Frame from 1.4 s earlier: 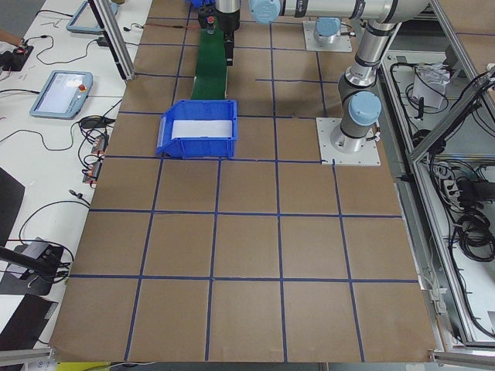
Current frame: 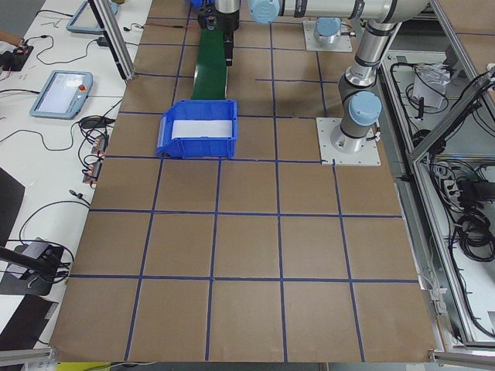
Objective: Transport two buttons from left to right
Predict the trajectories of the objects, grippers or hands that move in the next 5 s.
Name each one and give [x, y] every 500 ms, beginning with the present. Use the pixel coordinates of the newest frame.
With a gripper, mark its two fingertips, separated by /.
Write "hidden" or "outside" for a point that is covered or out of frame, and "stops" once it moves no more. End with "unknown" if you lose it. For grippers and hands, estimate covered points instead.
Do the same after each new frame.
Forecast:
robot's right gripper: [222, 9]/[207, 8] [222, 9]/[207, 8] [221, 8]/[205, 8] [220, 10]/[205, 9] [220, 13]/[205, 12] [220, 13]/[204, 12] [214, 12]/[207, 12] [213, 10]/[207, 10] outside outside outside

